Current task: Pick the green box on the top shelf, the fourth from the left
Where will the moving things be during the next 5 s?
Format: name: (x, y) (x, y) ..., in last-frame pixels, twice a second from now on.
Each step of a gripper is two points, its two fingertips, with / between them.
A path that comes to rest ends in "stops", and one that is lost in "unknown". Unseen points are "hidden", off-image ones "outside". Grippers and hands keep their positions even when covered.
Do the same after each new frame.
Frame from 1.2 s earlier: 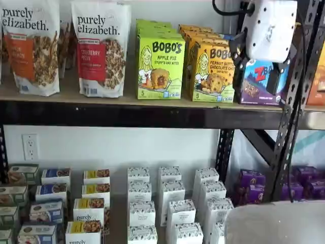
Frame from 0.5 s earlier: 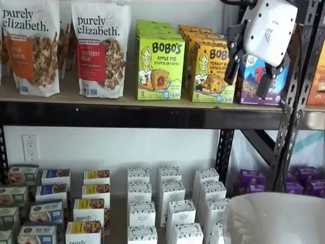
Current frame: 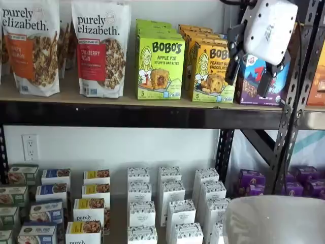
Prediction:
white gripper with black fingers: (230, 84)/(262, 97) (229, 85)/(260, 94) (223, 82)/(254, 90) (215, 74)/(246, 82) (206, 68)/(237, 76) (199, 62)/(229, 69) (191, 57)/(222, 63) (186, 53)/(217, 59) (183, 50)/(214, 57) (179, 48)/(210, 54) (174, 45)/(205, 51)

